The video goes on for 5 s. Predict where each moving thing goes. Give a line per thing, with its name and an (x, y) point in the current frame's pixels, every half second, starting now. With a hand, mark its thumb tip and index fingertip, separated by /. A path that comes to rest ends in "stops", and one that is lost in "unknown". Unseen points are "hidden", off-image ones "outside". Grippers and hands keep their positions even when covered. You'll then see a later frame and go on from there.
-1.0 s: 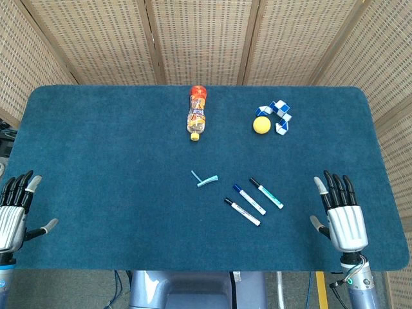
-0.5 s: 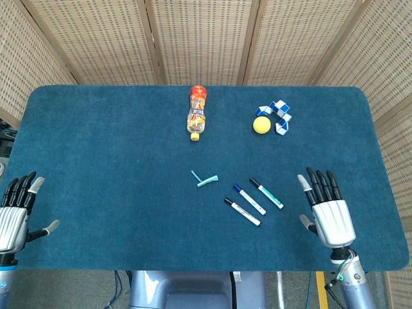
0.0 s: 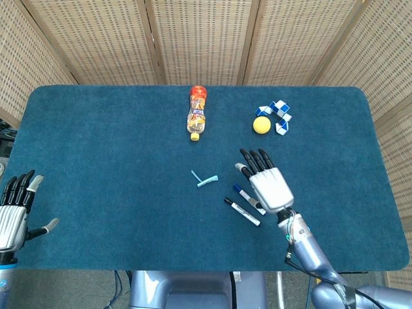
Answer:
light blue sticky note strip: (197, 177) (197, 177) (197, 177) (197, 177) (197, 177) (198, 177) (196, 176) (191, 174) (191, 173) (192, 174) (189, 177)
left robot hand: (58, 220)/(42, 176) (59, 218)/(45, 175) (60, 217)/(45, 174) (60, 218)/(46, 174) (60, 218)/(46, 174) (60, 218)/(46, 174) (61, 217)/(49, 173) (83, 193)/(83, 153) (127, 174)/(135, 149) (150, 180)/(160, 143) (170, 184)/(177, 162)
right robot hand: (250, 200)/(236, 165) (215, 180)/(207, 157) (209, 180)/(200, 164) (208, 182)/(201, 169) (208, 182)/(204, 175) (209, 182)/(206, 177) (208, 181)/(206, 177) (204, 178)/(201, 172) (205, 176)/(202, 171) (205, 177)/(202, 172) (202, 180)/(199, 174)

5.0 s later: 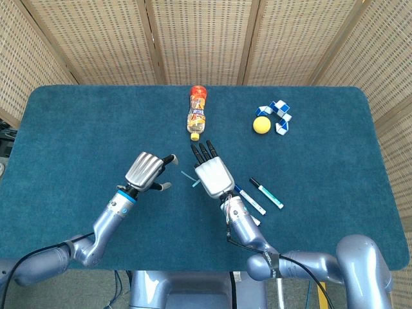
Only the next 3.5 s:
light blue sticky note pad: (200, 180) (202, 181) (202, 181) (203, 181) (205, 180) (210, 176) stops
light blue sticky note strip: (189, 177) (190, 178) (191, 178) (192, 177) (192, 176) (183, 173) (138, 166) (144, 167)
left robot hand: (170, 184)/(177, 162) (181, 179)/(186, 168) (187, 177)/(191, 171) (190, 177)/(193, 172) (191, 176)/(192, 172) (181, 173)/(182, 170) (136, 167)/(137, 162) (118, 172)/(122, 129)
right robot hand: (202, 180)/(199, 174) (204, 181)/(200, 175) (204, 181)/(200, 175) (205, 180)/(202, 175) (207, 180)/(204, 174) (212, 176)/(209, 171) (212, 176)/(209, 171) (222, 169)/(207, 136)

